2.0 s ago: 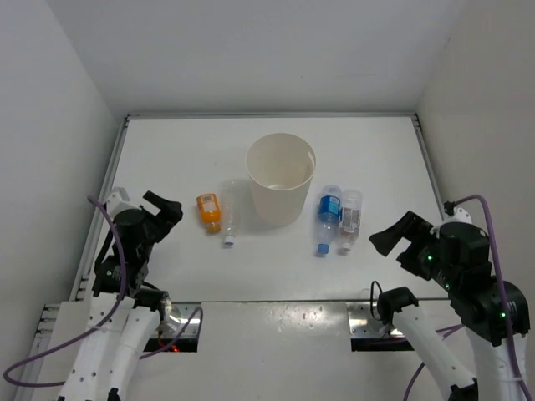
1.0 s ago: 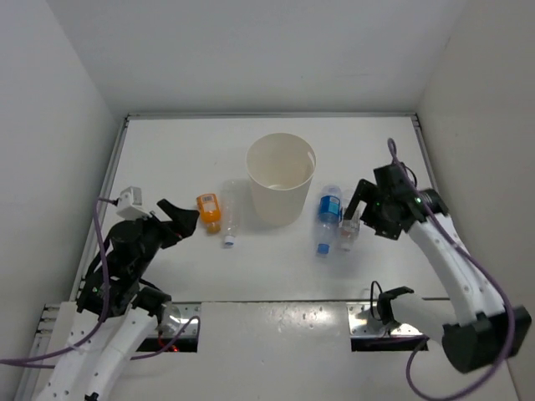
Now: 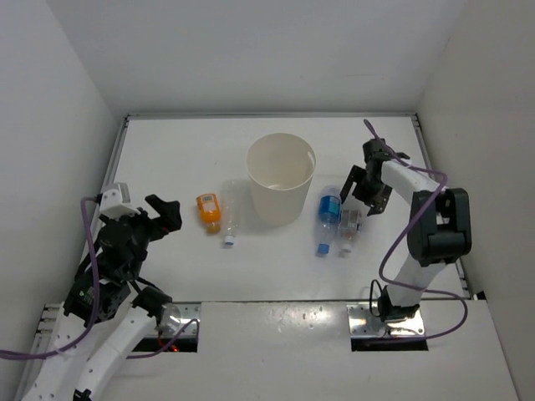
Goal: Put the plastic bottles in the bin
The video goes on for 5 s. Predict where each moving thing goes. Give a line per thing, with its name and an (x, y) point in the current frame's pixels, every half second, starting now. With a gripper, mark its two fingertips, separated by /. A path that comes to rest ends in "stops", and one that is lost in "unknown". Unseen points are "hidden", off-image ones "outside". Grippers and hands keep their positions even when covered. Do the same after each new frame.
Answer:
clear bottle with white label: (350, 222) (361, 222) (381, 189) (368, 135) (315, 134) (286, 158) (280, 179) (277, 181) stops
bottle with blue label and cap: (328, 218) (329, 219) (329, 219) (329, 219) (329, 219) (329, 219) (329, 219) (329, 219) (329, 219) (329, 220) (340, 210)
robot's right gripper: (345, 203)/(367, 214) (350, 218)/(369, 228) (387, 162)/(407, 176) (374, 97)/(393, 112) (303, 102)/(324, 112) (278, 128)/(301, 133) (271, 115)/(303, 120) (355, 105)/(381, 127) (330, 179)/(352, 197) (322, 207)/(345, 222) (330, 216)/(341, 222)

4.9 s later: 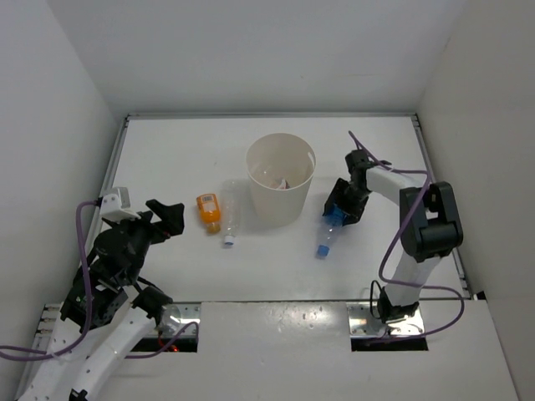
bottle with blue label and cap: (333, 223) (370, 154) (341, 114) (306, 142) (293, 176) stops
orange bottle: (209, 212) (209, 212) (209, 212) (209, 212) (209, 212) (209, 212) (210, 212) (211, 213) (206, 216) (201, 210) (222, 145)
robot's left gripper: (154, 210)/(183, 203) (154, 210)/(183, 204) (154, 211)/(184, 204) (155, 211)/(185, 205) (157, 211)/(186, 205) (160, 211)/(190, 203) (181, 214)/(210, 209) (188, 205)/(215, 201) (189, 209)/(214, 206) (189, 207)/(210, 205) (193, 121)/(214, 112)
robot's right gripper: (326, 216)/(341, 224) (369, 140)/(381, 148) (340, 107)/(352, 114) (287, 131)/(304, 135) (299, 133)/(333, 137) (375, 203)/(409, 212) (380, 206)/(414, 215) (373, 209)/(407, 215) (364, 214)/(397, 216) stops

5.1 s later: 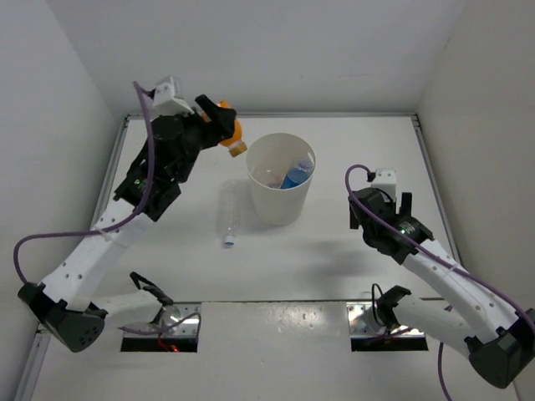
orange bottle: (227, 128) (270, 156) (277, 165) (273, 183) (273, 184) (273, 184) (273, 184) (273, 184) (273, 184) (273, 184) hidden
clear unlabelled bottle: (231, 212) (231, 212) (231, 212) (231, 212) (231, 212) (230, 213) (225, 215) (217, 187) (229, 120) (270, 134) (275, 165)
robot's left gripper: (210, 118)/(233, 110) (267, 140)/(292, 143) (255, 135)/(289, 138) (171, 153)/(204, 145) (199, 196)/(224, 191) (212, 202)/(236, 201) (219, 217)/(237, 217) (205, 192)/(222, 190) (224, 113)/(244, 110) (261, 132)/(285, 135) (246, 131)/(281, 134)

